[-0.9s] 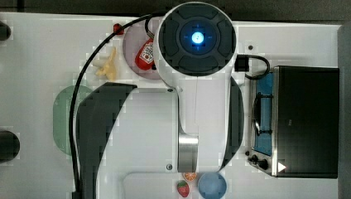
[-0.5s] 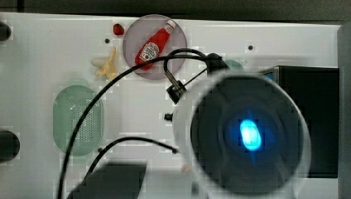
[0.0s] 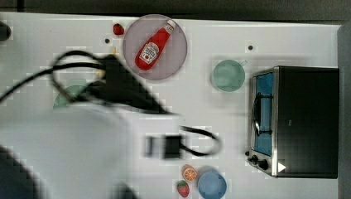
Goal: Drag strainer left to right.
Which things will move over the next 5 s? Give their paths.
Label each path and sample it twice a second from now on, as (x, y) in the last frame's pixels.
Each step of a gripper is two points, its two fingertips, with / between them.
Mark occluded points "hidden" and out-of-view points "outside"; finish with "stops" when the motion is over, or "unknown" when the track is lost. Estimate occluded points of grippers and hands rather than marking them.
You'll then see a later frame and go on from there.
green oval strainer: (78, 120) (78, 120) (78, 120) (79, 120) (81, 117) (81, 117) (86, 118) (108, 118) (138, 118) (161, 119) (172, 119)
gripper: (139, 133)/(106, 98) (56, 140)/(39, 109) (54, 145)/(48, 117) (68, 139)/(68, 115) (90, 123)/(93, 102) (97, 126)/(99, 105) (104, 128)/(107, 107) (127, 127)/(129, 105) (157, 125)/(158, 103) (177, 126)/(177, 104) (189, 125)/(187, 104)

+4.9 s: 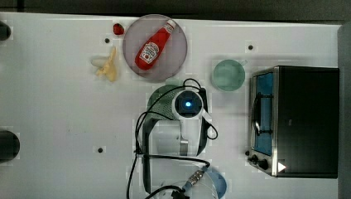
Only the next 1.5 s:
green oval strainer: (171, 119) (178, 120) stops
gripper: (186, 124)/(184, 102) (198, 126)/(195, 104) (190, 129)/(184, 106) (176, 123)/(157, 99)

